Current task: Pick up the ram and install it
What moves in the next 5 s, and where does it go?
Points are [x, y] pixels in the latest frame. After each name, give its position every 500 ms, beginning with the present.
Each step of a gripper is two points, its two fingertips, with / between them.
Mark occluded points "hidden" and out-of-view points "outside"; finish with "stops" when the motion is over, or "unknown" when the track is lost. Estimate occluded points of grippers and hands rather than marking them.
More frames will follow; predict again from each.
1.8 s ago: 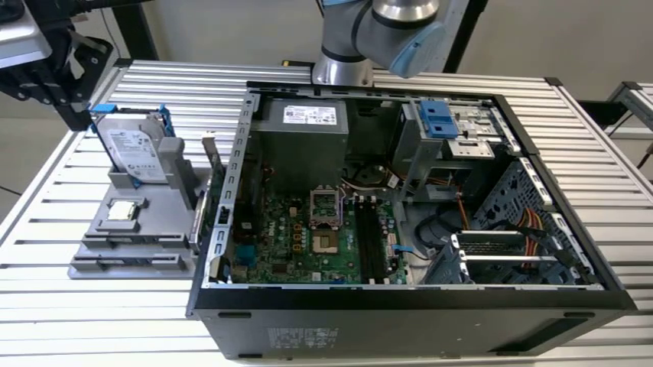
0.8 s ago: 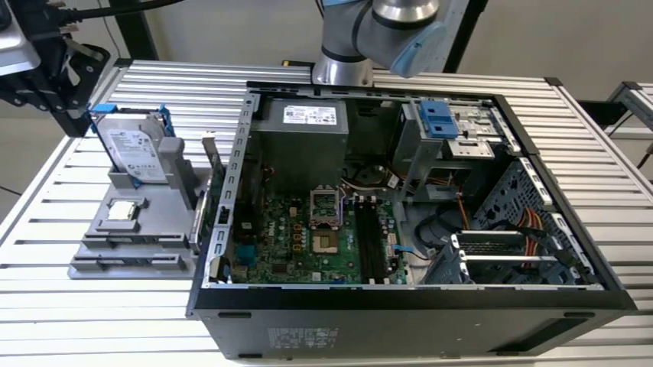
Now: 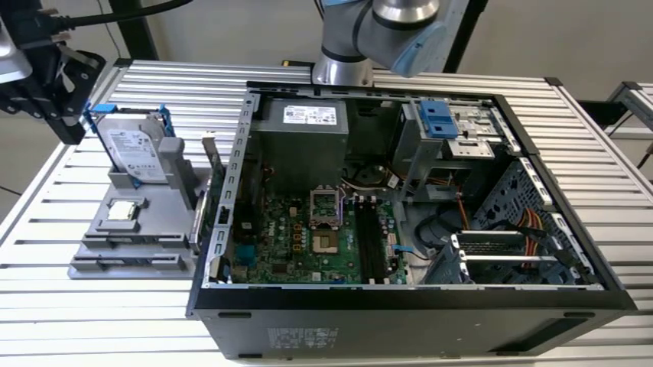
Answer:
gripper: [76, 137]/[76, 137] [74, 141]/[74, 141] [71, 146]/[71, 146] [68, 150]/[68, 150] [66, 155]/[66, 155] stops

